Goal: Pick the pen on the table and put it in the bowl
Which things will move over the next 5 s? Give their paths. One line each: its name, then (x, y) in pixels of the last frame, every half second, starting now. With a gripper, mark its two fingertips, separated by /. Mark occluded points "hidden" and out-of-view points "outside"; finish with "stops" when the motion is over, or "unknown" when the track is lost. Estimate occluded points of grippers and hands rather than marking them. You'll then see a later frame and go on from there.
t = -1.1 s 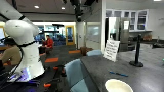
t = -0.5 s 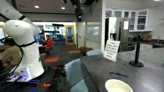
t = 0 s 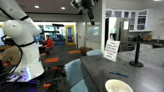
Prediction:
gripper: (94, 25)/(93, 24) (103, 44)/(104, 40) (112, 55)/(112, 51) (116, 64)/(115, 59) (119, 70)/(118, 65) (121, 73)/(120, 68) (121, 75)/(121, 71) (122, 74)/(122, 73) (126, 68)/(126, 68) (126, 66)/(126, 64) (119, 68)/(118, 63)

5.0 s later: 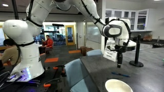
blue pen: (121, 75) (121, 75) (121, 75) (124, 74) (128, 74) (132, 74) (136, 75) (131, 80) (127, 86) (126, 84) (124, 85)
gripper: (119, 68)/(118, 63) (118, 72)/(117, 68) (119, 74)/(118, 70) (118, 75)/(118, 73) (121, 74)/(121, 73) (130, 74)/(129, 73) (131, 74)/(132, 73) (125, 81)/(126, 80) (121, 86)/(121, 85) (121, 83)/(121, 82) (118, 84)/(121, 79)

